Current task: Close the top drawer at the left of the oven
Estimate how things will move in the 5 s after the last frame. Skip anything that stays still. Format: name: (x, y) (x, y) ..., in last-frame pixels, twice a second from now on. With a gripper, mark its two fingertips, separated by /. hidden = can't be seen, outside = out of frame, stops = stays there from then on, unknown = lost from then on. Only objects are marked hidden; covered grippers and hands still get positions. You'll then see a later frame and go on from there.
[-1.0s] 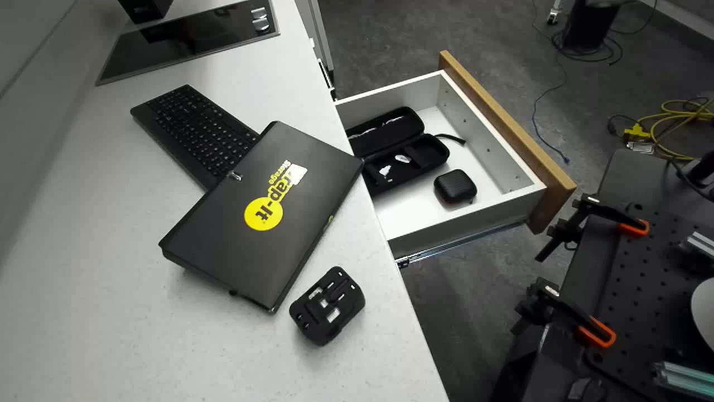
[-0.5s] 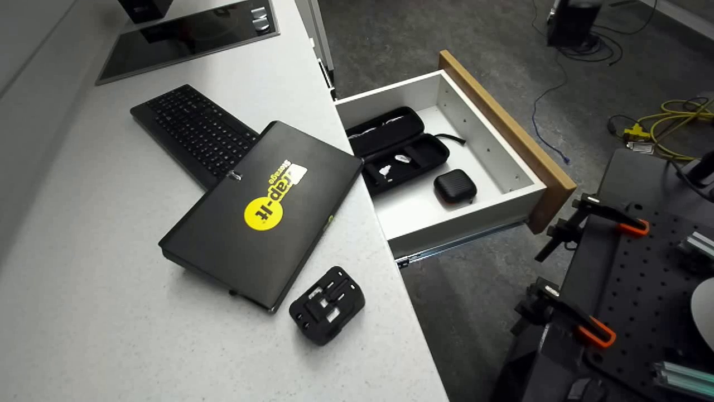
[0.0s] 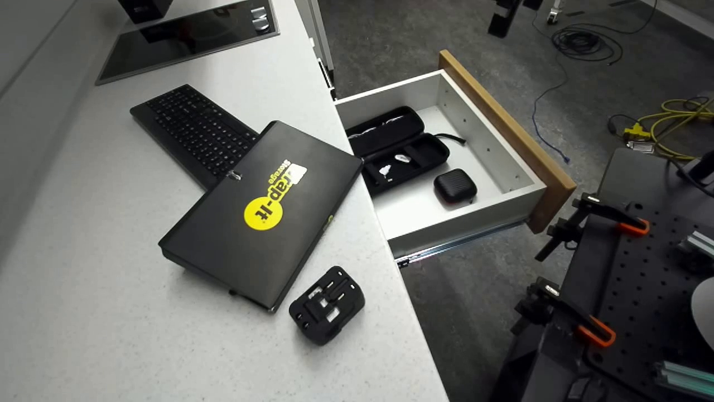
white drawer with wooden front: (444, 160) (444, 160) (444, 160) (444, 160) (441, 160) (419, 166) (376, 176) (362, 179) (358, 181) (343, 184) (324, 189)
open black zippered case: (392, 151) (392, 151) (392, 151) (392, 151) (389, 152) (366, 158) (323, 172) (309, 176) (305, 177) hidden hidden
small black earbud case: (455, 188) (455, 188) (455, 188) (455, 188) (452, 189) (427, 196) (379, 211) (363, 216) hidden hidden hidden
black robot gripper: (498, 33)/(532, 7) (508, 54)/(548, 34) (498, 50)/(540, 31) (502, 63)/(545, 49) (481, 88)/(521, 79) (449, 113)/(485, 106) (411, 122)/(446, 111) (403, 125)/(437, 112) (394, 134)/(429, 129) (379, 149)/(414, 148) (364, 157)/(397, 156)

